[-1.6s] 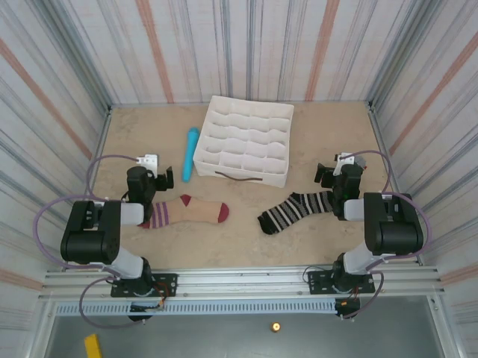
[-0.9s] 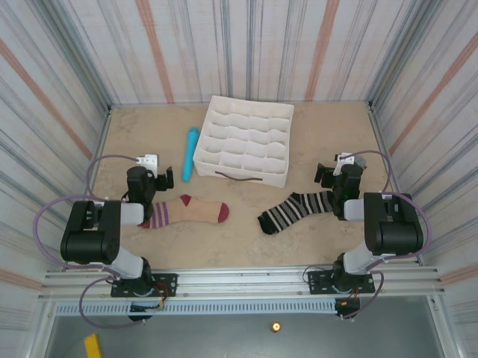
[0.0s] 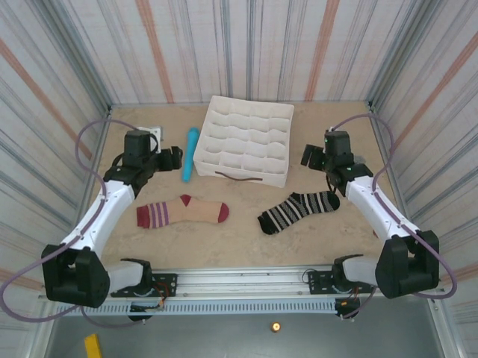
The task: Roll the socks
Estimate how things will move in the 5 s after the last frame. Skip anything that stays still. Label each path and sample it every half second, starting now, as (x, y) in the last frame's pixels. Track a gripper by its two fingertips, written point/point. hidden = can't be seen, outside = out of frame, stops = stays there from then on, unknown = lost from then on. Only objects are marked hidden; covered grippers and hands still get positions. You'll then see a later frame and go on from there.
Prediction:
robot's left gripper: (158, 154)/(181, 152) (205, 189)/(218, 186) (233, 215)/(243, 210) (245, 219)/(260, 211) (258, 222)/(272, 214) (261, 221)/(269, 217) (262, 219)/(263, 219) (259, 222)/(260, 221) (261, 221)/(262, 221) stops
robot's right gripper: (306, 151)/(332, 157) (297, 183)/(319, 192) (292, 201)/(304, 205) (283, 211)/(301, 215) (285, 210)/(305, 216) (288, 218)/(307, 222) (279, 229)/(297, 227) (264, 236)/(279, 228) (257, 235)/(272, 224) (263, 230)/(269, 226) (268, 228)/(268, 227)

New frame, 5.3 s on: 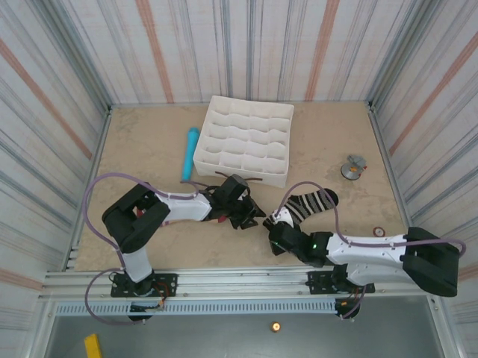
black striped sock: (301, 207) (302, 208) (302, 208) (303, 209) (303, 209) (304, 208) (303, 207) (299, 206) (294, 206) stops
robot's left gripper: (258, 223)/(265, 216) (254, 213)/(263, 208) (263, 223)/(271, 220) (269, 221)/(275, 219) (267, 222)/(273, 220) (272, 219)/(274, 218) (266, 217)/(268, 217) (262, 216)/(264, 216) (259, 216)/(261, 215) stops
robot's right gripper: (273, 232)/(273, 232) (278, 232)/(278, 232) (282, 229)/(282, 229) (277, 226)/(277, 226) (276, 224)/(277, 224) (276, 223)/(276, 223) (273, 206)/(285, 210) (267, 227)/(284, 218) (258, 228)/(270, 217) (255, 227)/(266, 217) (261, 226)/(266, 222)

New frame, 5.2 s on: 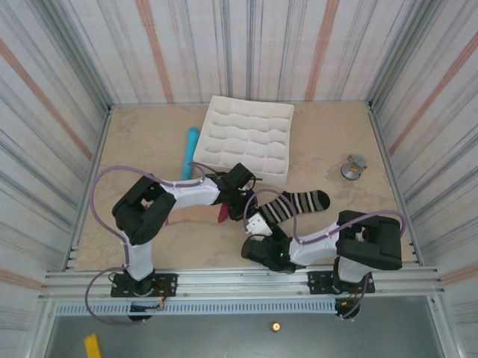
black striped sock: (291, 207) (295, 206) (301, 207) (304, 207) (306, 206) (309, 206) (310, 206) (304, 206) (285, 207) (279, 207) (278, 208)
robot's left gripper: (257, 217)/(258, 216) (251, 214)/(263, 207) (249, 213)/(262, 206) (259, 216)/(271, 211) (270, 214)/(280, 211) (274, 216)/(282, 214) (280, 213)/(285, 211) (275, 212)/(276, 212) (252, 218)/(254, 217) (250, 219)/(251, 218) (248, 219)/(250, 218)
robot's right gripper: (264, 224)/(265, 224) (269, 227)/(270, 227) (280, 226)/(281, 226) (289, 225)/(290, 225) (288, 223)/(288, 224) (287, 223)/(288, 223) (289, 222)/(289, 222) (279, 217)/(290, 223) (261, 230)/(277, 222) (251, 231)/(263, 220) (252, 231)/(262, 222)

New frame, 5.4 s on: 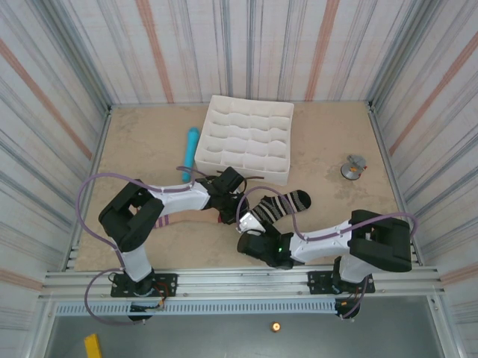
black striped sock: (277, 208) (277, 208) (277, 208) (281, 210) (294, 212) (300, 212) (300, 212) (293, 210) (287, 209) (270, 213) (269, 213)
robot's left gripper: (249, 219)/(250, 218) (249, 219)/(250, 218) (243, 219)/(258, 208) (242, 213)/(256, 205) (245, 216)/(257, 211) (261, 214)/(270, 211) (269, 217)/(276, 214) (275, 214)/(277, 213) (260, 212)/(261, 211) (241, 218)/(243, 217) (240, 224)/(242, 222)
robot's right gripper: (251, 232)/(261, 222) (254, 227)/(254, 227) (254, 229)/(255, 228) (260, 229)/(260, 229) (276, 225)/(276, 225) (279, 225)/(280, 225) (279, 224)/(279, 224) (278, 223)/(279, 224) (271, 222)/(279, 226) (259, 230)/(272, 223) (251, 238)/(262, 225)

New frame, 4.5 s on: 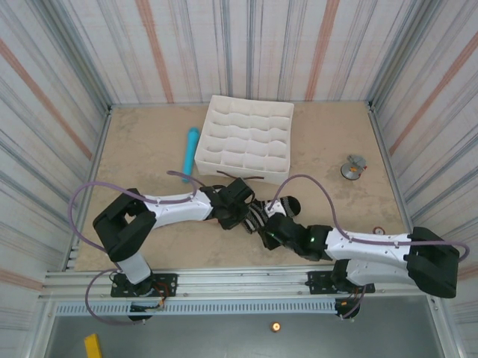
black striped sock: (270, 213) (269, 213) (270, 213) (272, 213) (274, 213) (280, 212) (289, 209) (290, 208) stops
robot's left gripper: (241, 218)/(243, 217) (240, 224)/(242, 222) (241, 224)/(242, 223) (242, 223)/(244, 222) (237, 226)/(251, 212) (235, 217)/(253, 203) (248, 216)/(264, 205) (258, 217)/(271, 209) (261, 216)/(270, 210) (259, 212)/(267, 207) (265, 208)/(265, 208)
robot's right gripper: (259, 230)/(272, 223) (251, 238)/(263, 225) (245, 237)/(254, 225) (249, 230)/(250, 228) (253, 229)/(255, 228) (263, 223)/(265, 223) (277, 220)/(278, 220) (275, 219)/(276, 219) (271, 216)/(272, 217) stops

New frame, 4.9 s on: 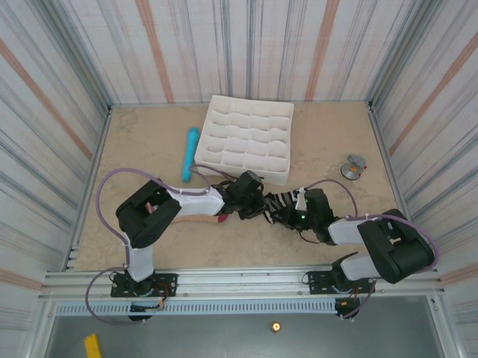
black striped sock: (288, 205) (282, 207) (276, 208) (274, 208) (272, 208) (272, 206) (275, 205) (280, 204) (283, 203) stops
robot's left gripper: (263, 210)/(267, 207) (261, 209)/(262, 208) (253, 213)/(254, 212) (250, 214)/(252, 213) (250, 215)/(252, 214) (251, 215)/(253, 213) (240, 218)/(257, 203) (239, 214)/(256, 202) (251, 211)/(265, 204) (257, 208)/(266, 204) (261, 205)/(264, 204)
robot's right gripper: (272, 215)/(273, 216) (270, 218)/(280, 220) (261, 227)/(277, 219) (253, 232)/(266, 218) (251, 226)/(262, 215) (258, 220)/(260, 219) (260, 219)/(261, 219) (268, 215)/(269, 215) (271, 212)/(271, 212) stops

